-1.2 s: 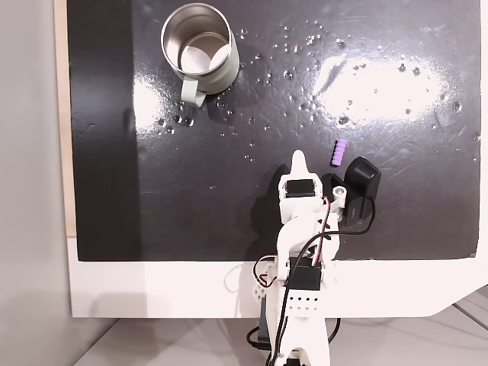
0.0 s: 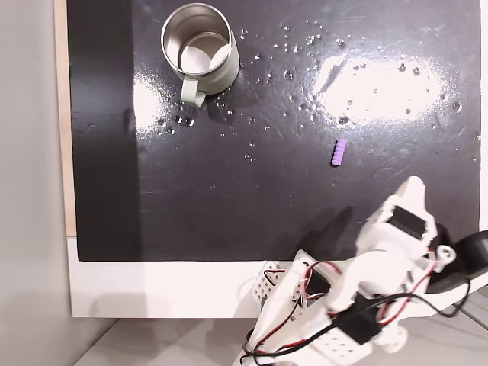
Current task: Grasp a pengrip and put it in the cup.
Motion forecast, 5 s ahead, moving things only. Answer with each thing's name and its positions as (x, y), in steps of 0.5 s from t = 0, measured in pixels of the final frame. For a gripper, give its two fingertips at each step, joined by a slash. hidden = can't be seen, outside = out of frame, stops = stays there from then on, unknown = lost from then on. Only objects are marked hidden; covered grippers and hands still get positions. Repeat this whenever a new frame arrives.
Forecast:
gripper: (416, 185)/(416, 185) (400, 167)/(400, 167) (331, 165)/(332, 165) (326, 153)/(326, 152) (326, 152)/(354, 137) (329, 163)/(354, 151) (327, 159)/(328, 158) (294, 149)/(295, 149) (241, 80)/(241, 79) (207, 29)/(207, 28) (190, 24)/(190, 23)

